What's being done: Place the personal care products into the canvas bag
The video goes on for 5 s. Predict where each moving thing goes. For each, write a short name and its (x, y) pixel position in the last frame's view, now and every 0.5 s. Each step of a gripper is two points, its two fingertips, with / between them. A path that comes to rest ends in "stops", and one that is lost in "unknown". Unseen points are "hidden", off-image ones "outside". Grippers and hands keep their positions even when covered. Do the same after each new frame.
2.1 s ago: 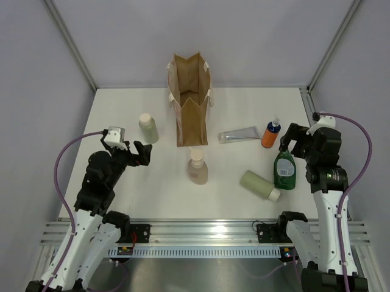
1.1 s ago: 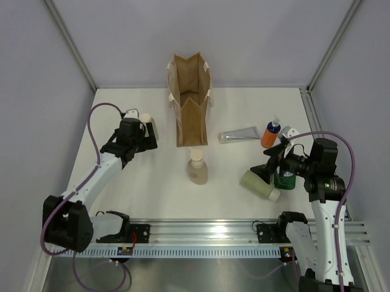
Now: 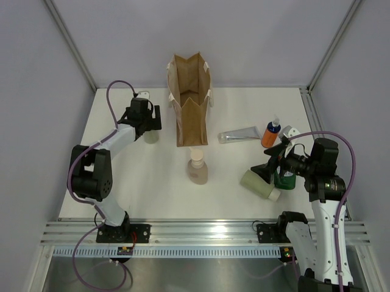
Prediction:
pale sage bottle with cream cap: (149, 128) (150, 130) (155, 120) (169, 92) (187, 83) (191, 100) hidden (202, 112) (189, 111) stops
robot's left gripper: (139, 125)/(157, 124) (143, 125)/(157, 124) (142, 118)/(157, 115) (154, 74)/(170, 70) (178, 79)/(193, 78) (189, 92)/(203, 94) (188, 89)/(205, 92) (185, 81)/(205, 85) (148, 82)/(171, 84) (137, 144)/(158, 148) (136, 158)/(156, 163)
robot's right gripper: (252, 167)/(264, 151) (252, 167)/(264, 151) (252, 167)/(264, 151) (252, 167)/(263, 151) (251, 169)/(262, 152) (251, 170)/(262, 152) (251, 170)/(262, 152) (252, 168)/(263, 152) (269, 138)/(290, 134) (270, 130)/(289, 130) (262, 127)/(280, 127)

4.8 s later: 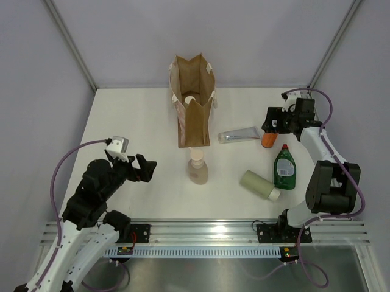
orange and blue pump bottle: (271, 134) (271, 135) (271, 133) (264, 134) (257, 141) (256, 146) (252, 150) (236, 147) (204, 85) (193, 64) (195, 89)
robot's left gripper: (136, 157)/(156, 162) (140, 158)/(159, 164) (160, 151)/(174, 158) (217, 133)/(233, 149) (233, 136)/(247, 155) (244, 141)/(254, 155) (243, 150)/(250, 162) (230, 154)/(237, 164) (198, 93)/(210, 95) (190, 77)/(202, 76) (186, 88)/(204, 86)
robot's right gripper: (263, 127)/(281, 127) (265, 128)/(279, 129) (267, 127)/(279, 128) (263, 126)/(273, 127) (256, 134)/(264, 135) (254, 137)/(260, 138) (253, 139)/(262, 138) (258, 138)/(271, 133) (263, 144)/(274, 138) (264, 145)/(277, 138) (264, 147)/(276, 139)

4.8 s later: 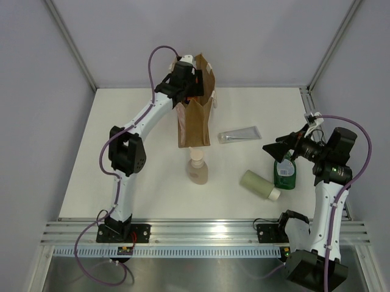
orange and blue pump bottle: (194, 85) (197, 99) stops
wide olive bottle with white cap: (260, 186) (260, 186) (260, 186) (260, 185) (260, 185) (259, 184) (257, 173) (260, 149) (266, 138) (268, 132) (251, 114)
robot's left gripper: (186, 90)/(201, 90) (186, 77)/(206, 76) (160, 96)/(181, 100) (146, 164)/(162, 169) (153, 172)/(166, 172) (158, 170)/(170, 169) (165, 151)/(176, 151) (203, 126)/(220, 128) (229, 137)/(249, 142) (243, 137)/(264, 145) (200, 131)/(222, 143)
robot's right gripper: (264, 146)/(276, 139) (261, 155)/(272, 144) (258, 174)/(268, 155) (259, 195)/(268, 178) (258, 193)/(267, 176) (257, 194)/(264, 180) (250, 180)/(259, 169) (249, 156)/(259, 149) (256, 137)/(266, 138) (256, 136)/(266, 139) (245, 110)/(256, 110)

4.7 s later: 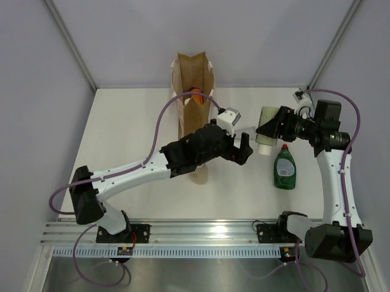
wide olive bottle with white cap: (268, 129) (234, 99) (200, 69) (196, 85) hidden hidden hidden hidden hidden hidden hidden
beige pump bottle: (197, 168) (197, 168) (197, 168) (197, 168) (197, 168) (197, 168) (198, 166) (201, 161) (201, 154) (201, 150) (202, 148)
robot's left gripper: (231, 139)/(252, 149) (172, 141)/(195, 152) (151, 158)/(173, 164) (154, 165)/(175, 171) (169, 175)/(187, 184) (178, 176)/(195, 184) (191, 176)/(211, 180) (192, 171)/(212, 170) (191, 162)/(211, 162) (195, 155)/(215, 157) (194, 154)/(214, 154)
robot's right gripper: (257, 130)/(268, 132) (219, 93)/(231, 91) (190, 71)/(204, 71) (188, 92)/(202, 90) (185, 97)/(201, 91) (197, 94)/(210, 78) (241, 155)/(254, 140) (245, 165)/(258, 148) stops

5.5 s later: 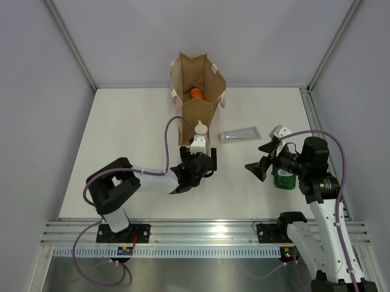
beige pump bottle: (200, 148) (200, 148) (200, 148) (199, 153) (204, 155) (208, 138) (199, 97) (186, 71) (192, 88) (196, 98) (196, 98)
robot's left gripper: (192, 155)/(212, 156) (193, 146)/(213, 146) (196, 145)/(209, 145) (196, 151)/(209, 155) (201, 156)/(212, 164) (205, 139)/(217, 147) (192, 93)/(206, 95) (182, 73)/(195, 70) (184, 90)/(201, 90) (174, 77)/(195, 79) (143, 109)/(165, 114)
robot's right gripper: (246, 165)/(258, 148) (246, 165)/(258, 148) (246, 165)/(258, 148) (246, 166)/(258, 149) (246, 166)/(259, 149) (246, 165)/(259, 149) (246, 165)/(259, 149) (246, 165)/(259, 149) (246, 167)/(258, 151) (250, 156)/(265, 144) (269, 146)/(291, 147)

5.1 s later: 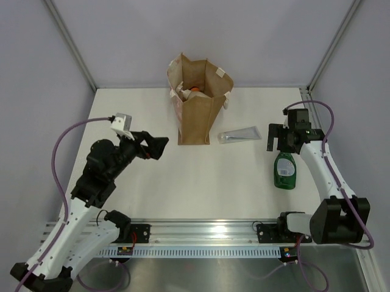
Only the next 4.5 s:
dark green bottle with red cap: (285, 169) (284, 169) (283, 169) (280, 171) (278, 172) (277, 174) (279, 176) (278, 178) (269, 172) (265, 171)
robot's left gripper: (149, 134)/(168, 139) (149, 155)/(166, 161) (152, 162)/(168, 170) (158, 163)/(171, 175) (169, 167)/(179, 180) (183, 181)/(193, 193) (194, 189)/(206, 201) (214, 191)/(228, 204) (234, 185)/(249, 199) (245, 176)/(261, 190)
robot's right gripper: (270, 148)/(292, 150) (278, 153)/(298, 159) (273, 157)/(291, 162) (272, 157)/(286, 162) (265, 156)/(283, 159) (266, 163)/(285, 162) (267, 170)/(286, 166) (267, 171)/(282, 167) (258, 161)/(272, 160) (253, 158)/(266, 158)

